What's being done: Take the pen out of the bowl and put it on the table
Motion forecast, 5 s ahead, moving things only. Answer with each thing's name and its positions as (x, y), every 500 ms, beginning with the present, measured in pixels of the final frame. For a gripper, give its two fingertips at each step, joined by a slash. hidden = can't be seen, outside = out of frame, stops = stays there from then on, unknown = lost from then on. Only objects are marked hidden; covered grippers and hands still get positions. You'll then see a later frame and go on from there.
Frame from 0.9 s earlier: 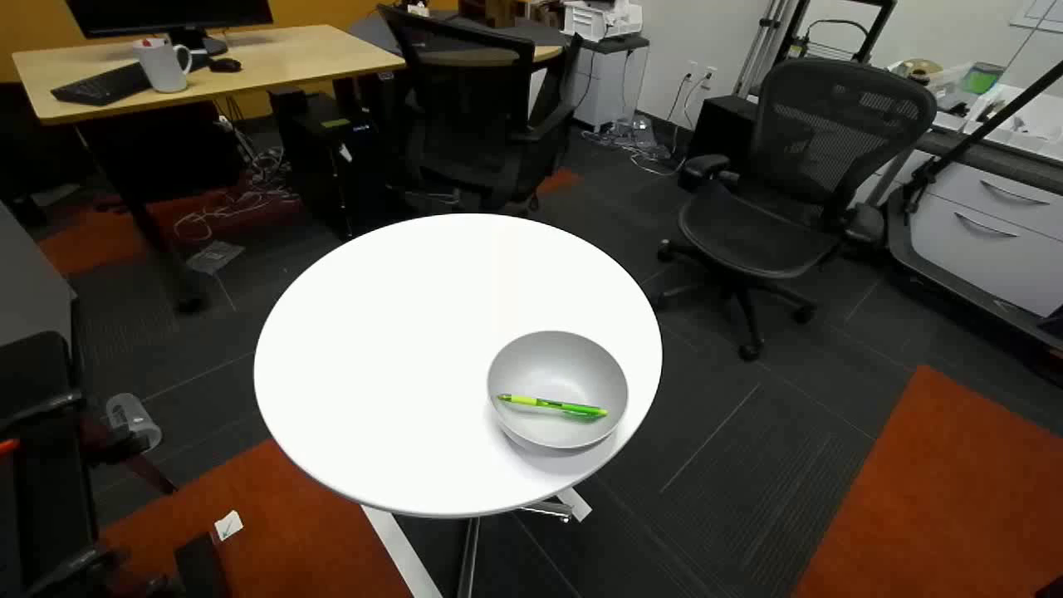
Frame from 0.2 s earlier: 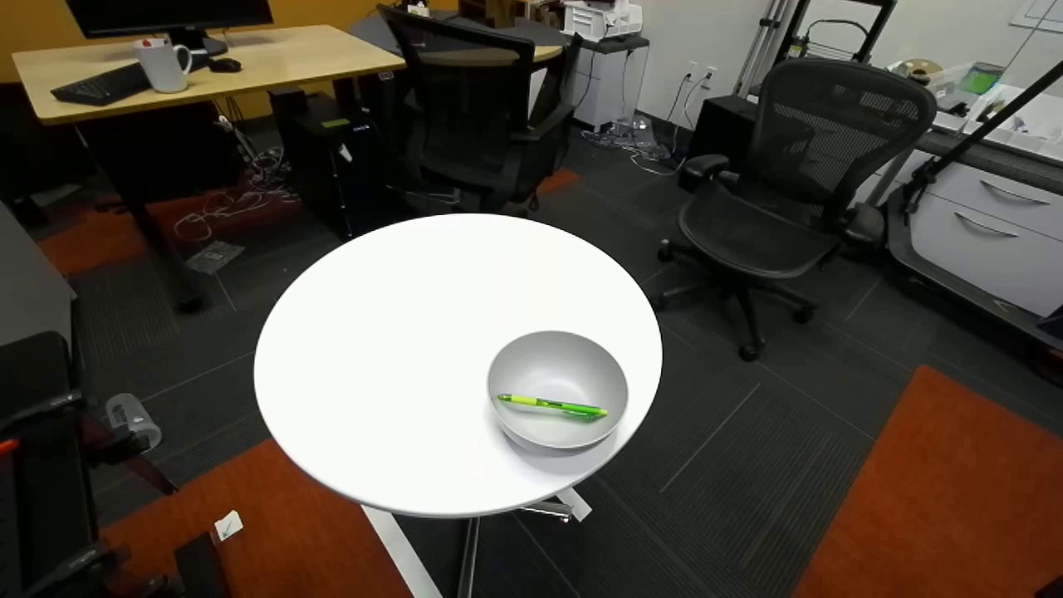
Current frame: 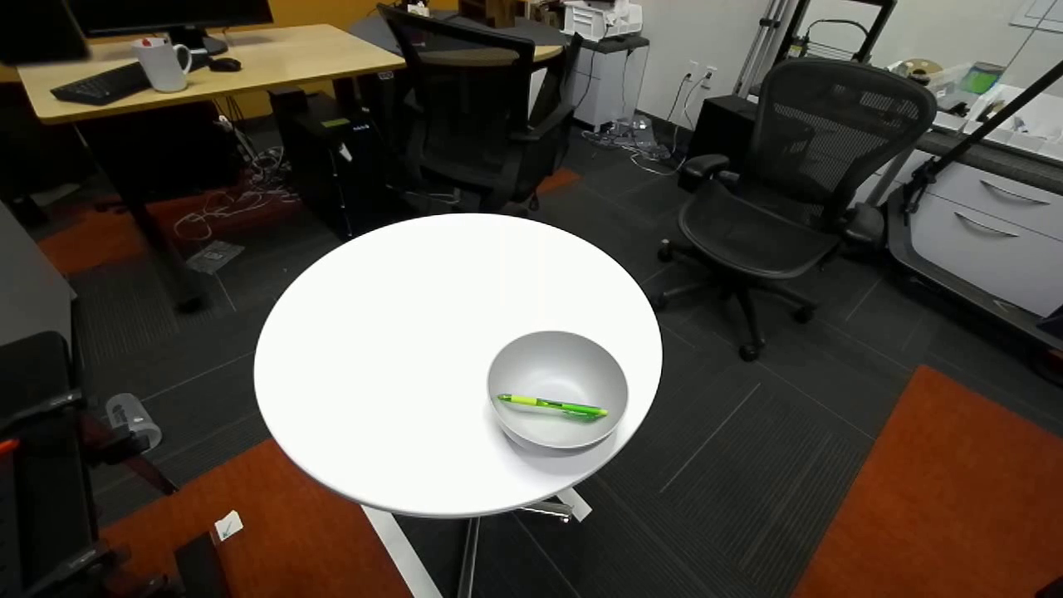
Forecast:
green pen: (553, 405) (553, 405) (553, 405) (553, 405) (553, 405) (553, 405) (553, 405) (553, 405) (554, 405) (560, 397) (582, 341)
gripper: (72, 57)/(25, 15) (304, 194)/(271, 135) (422, 271)/(408, 207) (483, 311)/(479, 249) (503, 357)/(504, 296) (527, 392)/(527, 332) (554, 411)/(552, 352) (564, 427)/(561, 369) (566, 426)/(564, 390) (572, 410)/(571, 402) (596, 362)/(595, 355)

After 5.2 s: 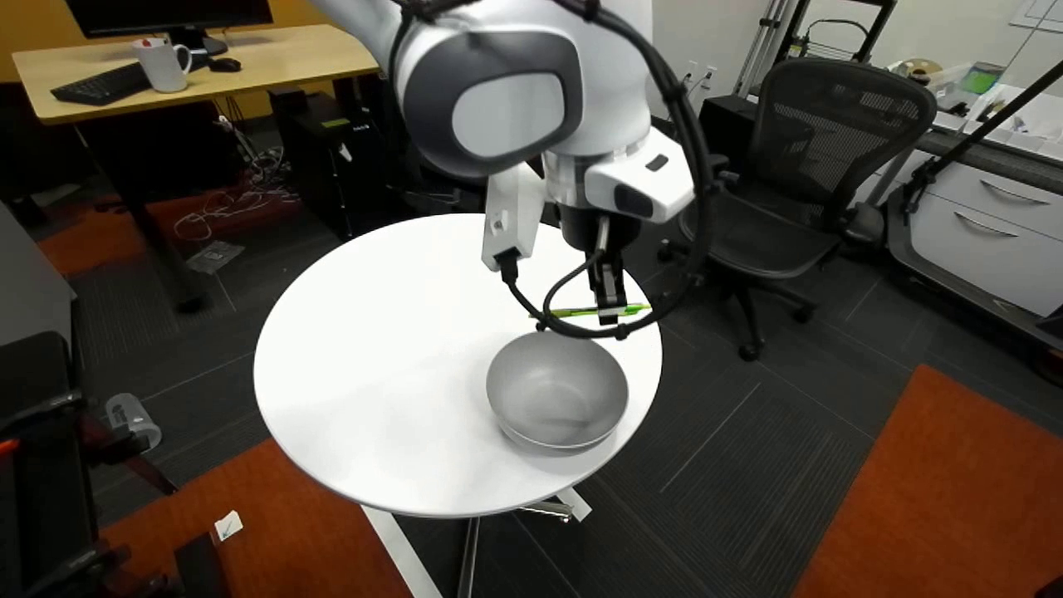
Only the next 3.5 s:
green pen: (593, 311) (521, 271) (449, 231) (381, 197) (372, 239) (363, 281) (376, 293) (379, 295)
gripper: (609, 323)/(607, 316) (576, 225)/(573, 219) (484, 177)/(481, 172) (401, 200)/(398, 196) (382, 263)/(379, 259) (381, 286)/(374, 277) (399, 281)/(378, 256) (415, 278)/(391, 249)

